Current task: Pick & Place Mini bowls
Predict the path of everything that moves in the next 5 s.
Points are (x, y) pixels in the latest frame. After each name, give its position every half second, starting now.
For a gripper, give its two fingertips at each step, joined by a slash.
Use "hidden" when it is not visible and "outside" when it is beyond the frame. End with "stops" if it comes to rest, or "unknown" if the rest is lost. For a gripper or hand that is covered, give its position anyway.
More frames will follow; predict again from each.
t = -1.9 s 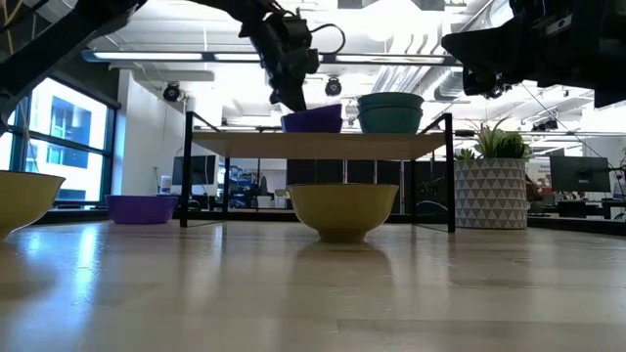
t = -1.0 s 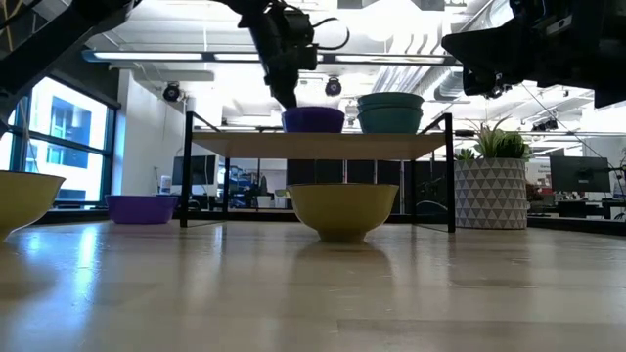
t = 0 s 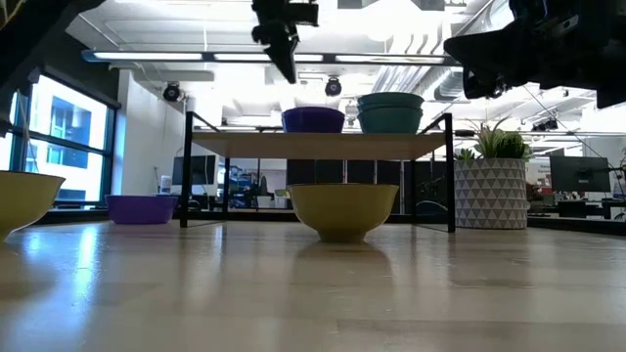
purple bowl: (141, 209) (141, 209) (141, 209) (141, 209) (141, 209) (141, 209) (141, 209) (145, 209) (148, 209) (161, 153) (228, 65)
robot's left gripper: (291, 83)/(291, 83) (313, 47)/(313, 47) (273, 64)/(273, 64) (182, 67)/(182, 67) (142, 127)/(142, 127) (141, 156)/(137, 157) (149, 182)/(138, 183) (150, 196)/(141, 197) (136, 203)/(136, 204) (152, 147)/(152, 147) (217, 59)/(217, 59)
robot's right gripper: (446, 41)/(446, 41) (459, 19)/(459, 19) (461, 16)/(461, 16) (460, 18)/(460, 18) (461, 10)/(461, 10) stops

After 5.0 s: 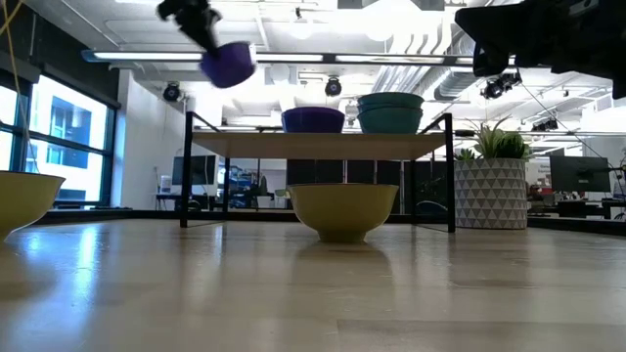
purple bowl: (228, 65) (280, 59) (321, 63) (328, 74) (315, 90) (316, 99) (315, 105) (318, 102) (313, 105) (314, 108) (316, 112)
robot's left gripper: (217, 59)/(217, 59) (290, 45)/(290, 45) (304, 59)/(304, 59) (311, 73)/(311, 73) (298, 87)/(298, 87) (296, 106)/(296, 106) (297, 103)/(292, 104) (302, 101)/(301, 101) (290, 105)/(290, 105) (298, 101)/(290, 103) (302, 97)/(302, 97)

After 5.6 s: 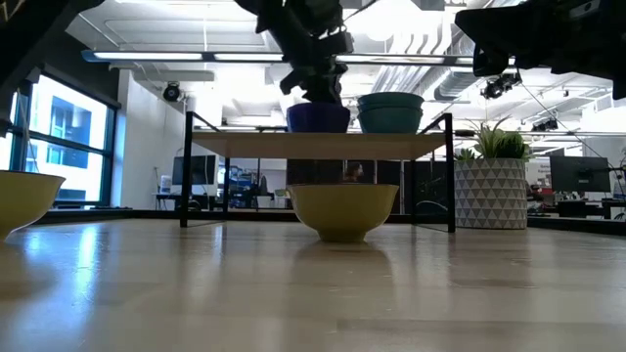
yellow bowl: (0, 205) (0, 205) (0, 205) (0, 205) (0, 205) (0, 205) (0, 205) (0, 205) (5, 203) (20, 184) (73, 152)
robot's left gripper: (339, 116)/(339, 116) (346, 112)/(346, 112) (330, 98)/(330, 98) (315, 58)/(315, 58) (216, 82)/(216, 82) (12, 109)/outside outside outside outside outside (20, 121)/(19, 121)
robot's right gripper: (458, 15)/(458, 15) (458, 15)/(458, 15) (458, 18)/(458, 18) (457, 22)/(457, 22) (454, 28)/(454, 28) (454, 28)/(454, 28) (454, 24)/(454, 24) stops

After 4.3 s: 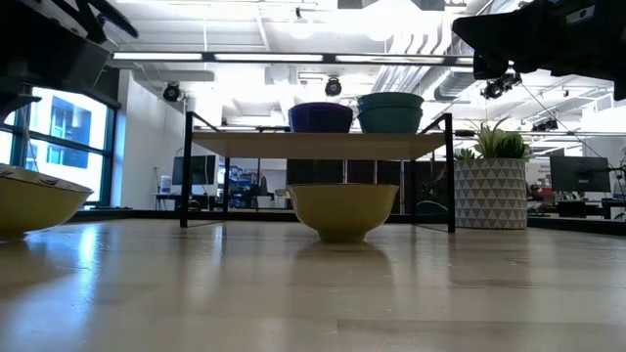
yellow bowl: (12, 200) (43, 162) (126, 121) (219, 59) (257, 87) (260, 108) (256, 112) (254, 116) stops
robot's left gripper: outside (1, 125)/outside (89, 92)/(88, 92) (206, 33)/(206, 33) (241, 72)/(241, 72) (244, 98)/(244, 98) (242, 99)/(242, 99) (241, 108)/(241, 108) (241, 106)/(238, 108) (246, 98)/(239, 101) (244, 50)/(243, 51)

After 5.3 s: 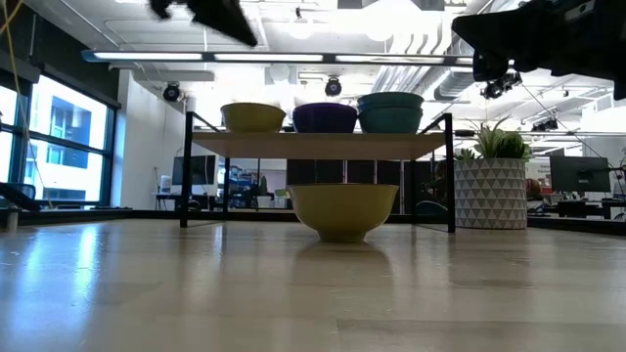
yellow bowl: (342, 211) (342, 211) (342, 211) (342, 211) (342, 211) (342, 211) (342, 211) (342, 211) (342, 211) (349, 206) (356, 210)
yellow bowl: hidden hidden hidden hidden hidden hidden hidden hidden (442, 127) (316, 147) (319, 144)
robot's left gripper: (254, 44)/(254, 44) (260, 65)/(260, 65) (237, 76)/(237, 76) (237, 74)/(237, 74) (236, 78)/(236, 78) (235, 82)/(235, 82) (235, 82)/(235, 82) (235, 82)/(235, 82) (213, 69)/(213, 69) (206, 83)/(206, 83) (197, 81)/(197, 81)
robot's right gripper: (455, 21)/(455, 21) (452, 88)/(452, 88) (581, 116)/(577, 121) outside outside outside outside outside (492, 127)/(487, 128) (332, 151)/(330, 151) (337, 132)/(335, 132)

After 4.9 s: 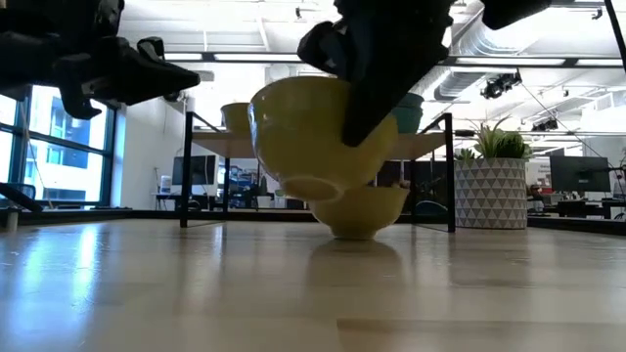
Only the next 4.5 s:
yellow bowl: (322, 137) (306, 170) (290, 203) (291, 206) (292, 208) (292, 208) (292, 208) (292, 208) (292, 208) (299, 208)
robot's left gripper: (197, 80)/(197, 80) (196, 80)/(196, 80) (193, 91)/(193, 91) (187, 101)/(187, 101) (197, 60)/(197, 60) (227, 68)/(218, 71) (224, 79)/(190, 85) (234, 102)/(192, 112) (251, 150)/(208, 164) (248, 181)/(217, 192)
robot's right gripper: (345, 144)/(342, 144) (339, 181)/(336, 181) (340, 204)/(327, 199) (348, 116)/(335, 117) (358, 58)/(358, 58) (421, 77)/(421, 77) (425, 76)/(425, 76) stops

